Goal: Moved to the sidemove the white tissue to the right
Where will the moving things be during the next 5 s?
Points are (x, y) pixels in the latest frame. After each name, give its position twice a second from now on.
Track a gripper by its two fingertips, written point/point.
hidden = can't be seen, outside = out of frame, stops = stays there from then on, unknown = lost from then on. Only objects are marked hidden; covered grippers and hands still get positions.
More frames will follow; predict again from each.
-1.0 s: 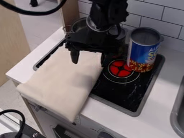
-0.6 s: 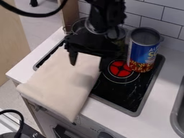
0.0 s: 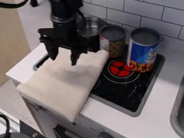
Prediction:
white folded cloth: (65, 80) (65, 80) (66, 80) (72, 86) (78, 89) (80, 89) (87, 92) (97, 98) (107, 103) (111, 106) (110, 107)
black robot gripper: (53, 60)/(74, 65) (62, 70)/(68, 72) (66, 80)/(70, 81) (77, 87)/(81, 87) (92, 93)/(96, 94) (96, 91)/(100, 92) (106, 95)/(110, 96) (121, 103)/(126, 104) (136, 112)/(141, 113) (132, 108)/(142, 110) (116, 97)/(134, 100)

